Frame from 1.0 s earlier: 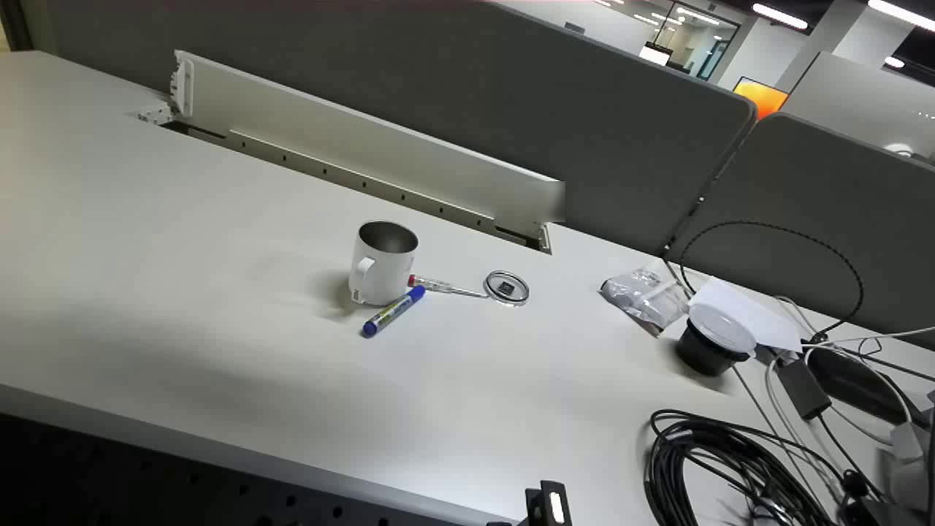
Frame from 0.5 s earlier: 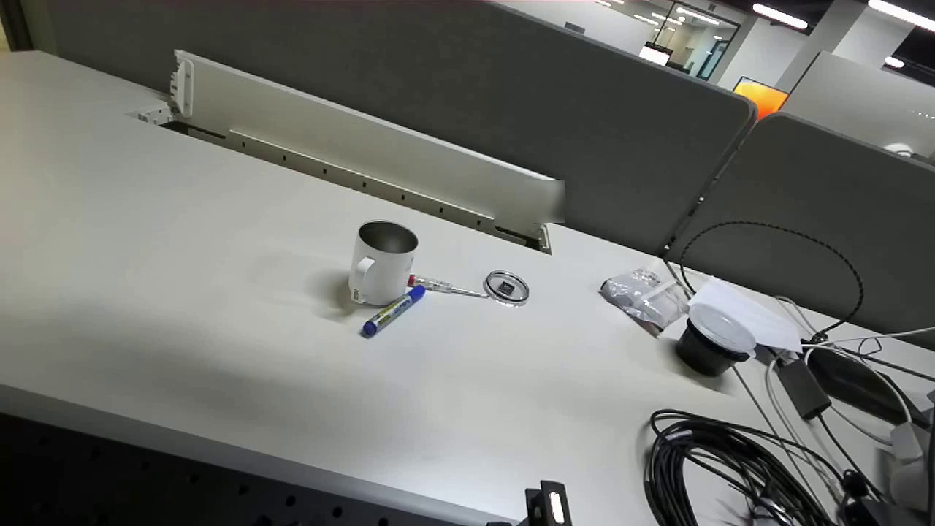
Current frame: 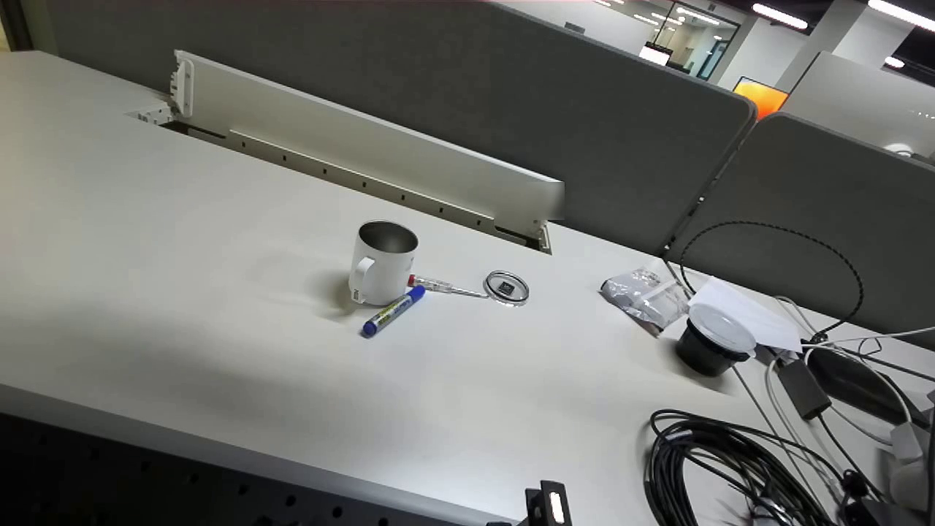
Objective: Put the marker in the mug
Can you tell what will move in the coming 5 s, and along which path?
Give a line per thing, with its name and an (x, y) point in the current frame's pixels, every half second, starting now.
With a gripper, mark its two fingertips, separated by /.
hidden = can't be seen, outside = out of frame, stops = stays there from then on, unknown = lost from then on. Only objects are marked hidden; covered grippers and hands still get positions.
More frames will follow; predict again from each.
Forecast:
blue marker: (393, 311) (393, 311) (393, 311) (393, 311) (393, 311) (393, 311) (393, 311) (393, 311) (393, 311) (399, 312) (417, 314)
black two-finger gripper: outside outside (456, 152)/(527, 190) (457, 169)/(528, 205) (453, 203)/(522, 235) (428, 255)/(494, 282) (403, 307)/(466, 329) (391, 303)/(452, 327) (379, 299)/(439, 325) (385, 308)/(429, 326) (405, 315)/(433, 327)

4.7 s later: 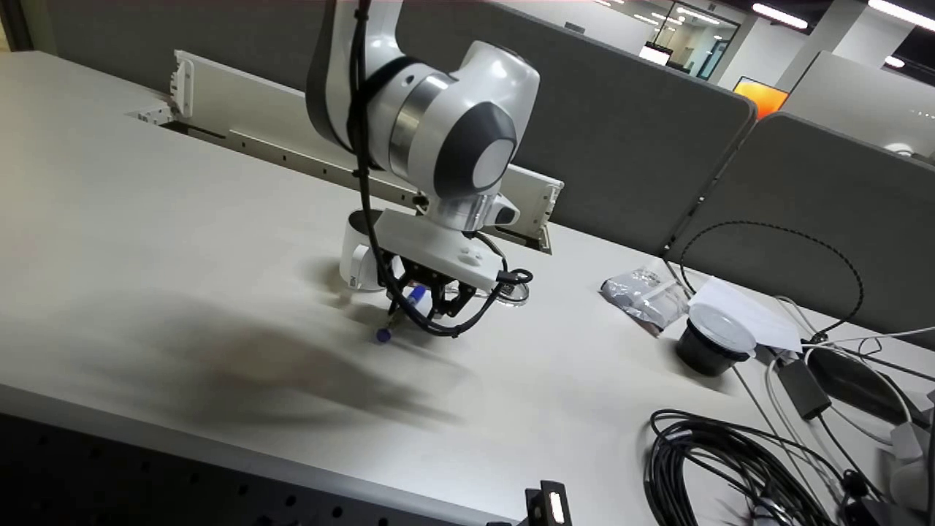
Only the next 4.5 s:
blue marker: (402, 313) (430, 315) (463, 278) (439, 208) (382, 182) (367, 207) (373, 229) (374, 240) stops
black two-finger gripper: (390, 313)/(425, 327) (419, 318)/(439, 327) (449, 281)/(463, 289) (423, 209)/(436, 220) (369, 180)/(380, 194) (360, 197)/(371, 212) (367, 211)/(378, 226) (372, 194)/(392, 224) (396, 164)/(440, 214) (424, 168)/(481, 209)

